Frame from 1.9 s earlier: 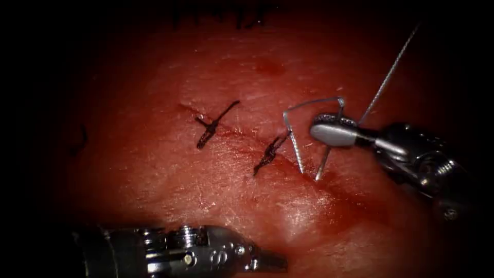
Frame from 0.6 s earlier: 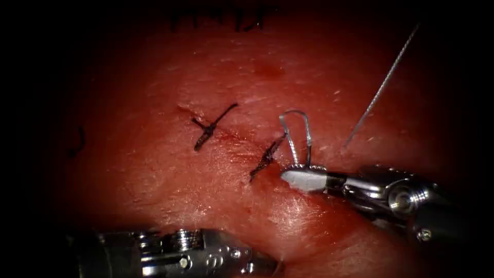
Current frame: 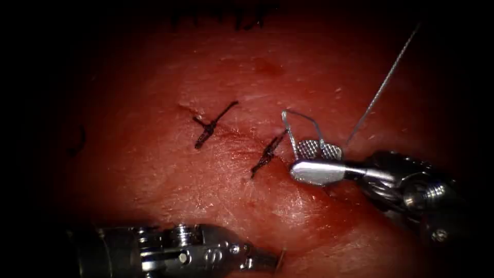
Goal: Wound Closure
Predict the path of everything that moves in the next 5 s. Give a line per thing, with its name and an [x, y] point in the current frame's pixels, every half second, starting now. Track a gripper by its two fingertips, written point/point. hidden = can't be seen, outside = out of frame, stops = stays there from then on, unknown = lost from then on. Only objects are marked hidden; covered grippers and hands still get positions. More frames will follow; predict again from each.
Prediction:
curved metal suture needle: [306, 205] [313, 196] [311, 200] [309, 206] [307, 212] [306, 216] [305, 221] [303, 222] [302, 221] [310, 232] [296, 216]
blue-grey suture thread: [328, 121] [328, 120] [324, 122] [323, 123] [322, 125] [322, 126] [322, 127] [323, 129] [329, 131] [347, 133] [347, 143]
left gripper: [281, 260]/[279, 268] [281, 259]/[279, 268] [281, 260]/[279, 269] [277, 259]/[276, 267] [277, 256]/[275, 265] [291, 249]/[289, 261] [305, 242]/[303, 257] [316, 240]/[314, 256] [323, 249]/[320, 264] [333, 261]/[329, 276] [328, 246]/[320, 272]
right gripper: [297, 146]/[290, 169] [311, 127]/[292, 154] [306, 140]/[303, 147] [316, 145]/[303, 165] [327, 150]/[308, 179] [345, 150]/[330, 181] [363, 151]/[351, 183] [375, 152]/[364, 185] [376, 155]/[365, 187] [375, 157]/[364, 191] [375, 164]/[364, 197]

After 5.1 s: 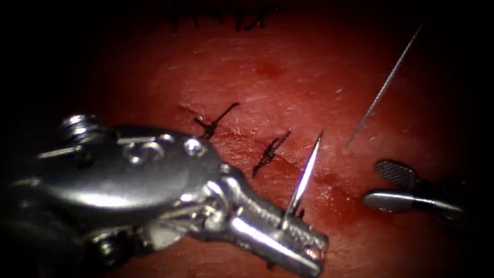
curved metal suture needle: [293, 213] [248, 209] [203, 204] [158, 199] [171, 193] [175, 175] [189, 175] [154, 121] [118, 68] [130, 73] [141, 82]
blue-grey suture thread: [347, 145] [337, 146] [327, 146] [316, 147] [320, 147] [319, 145] [318, 183] [299, 161] [281, 139] [286, 141] [293, 160]
left gripper: [326, 242]/[319, 271] [280, 238]/[272, 268] [233, 234]/[226, 265] [186, 229]/[179, 262] [200, 223]/[193, 253] [198, 201]/[193, 228] [172, 171]/[168, 194] [125, 113]/[124, 132] [79, 56]/[79, 71] [89, 62]/[90, 77] [105, 73]/[107, 89]
right gripper: [375, 165]/[364, 198] [342, 179]/[328, 219] [309, 192]/[293, 240] [276, 205]/[257, 261] [276, 208]/[262, 235] [281, 229]/[279, 239] outside outside [313, 234]/[310, 239] [285, 198]/[259, 249] outside

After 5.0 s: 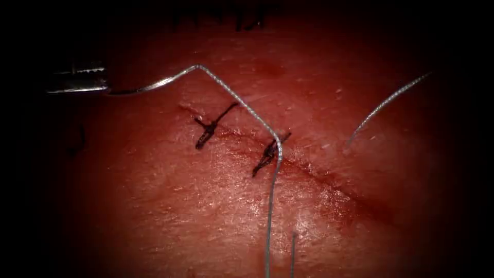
curved metal suture needle: [141, 82] [138, 77] [135, 72] [131, 66] [135, 68] [139, 71] [145, 73] [150, 76] stops
blue-grey suture thread: [293, 160] [282, 159] [271, 158] [260, 158] [262, 165] [264, 174] [243, 172] [230, 171] [224, 169] [216, 169] [214, 168]
left gripper: [105, 73]/[107, 89] [102, 68]/[104, 83] [100, 62]/[102, 76] [97, 56]/[100, 70] [101, 58]/[103, 72] [105, 61]/[107, 76] [113, 63]/[116, 78] [119, 66]/[122, 80] stops
right gripper: outside outside outside [303, 208]/[272, 261] outside outside outside [301, 223]/[275, 268] [292, 226]/[285, 236] outside outside

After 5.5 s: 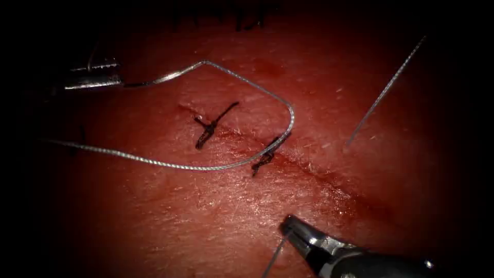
right gripper: [289, 219]/[282, 228] [296, 227]/[282, 249] [303, 235]/[282, 270] [297, 213]/[270, 258] outside outside outside [291, 214]/[272, 250] [279, 248]/[274, 258] outside [304, 206]/[275, 261]

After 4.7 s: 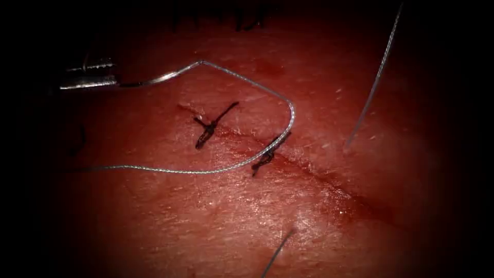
right gripper: outside [304, 206]/[275, 261] [269, 270]/[265, 277] outside [306, 206]/[276, 269] [294, 195]/[267, 249] [295, 197]/[267, 253] [296, 199]/[266, 257] [296, 202]/[266, 261] outside outside

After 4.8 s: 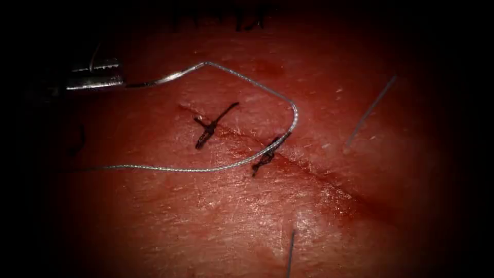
right gripper: outside outside [367, 258]/[347, 277] [385, 193]/[362, 226] [398, 108]/[371, 155] [355, 113]/[334, 151] [353, 124]/[338, 155] [346, 137]/[338, 154] [342, 146]/[339, 154] [366, 140]/[363, 149] [397, 128]/[394, 137]

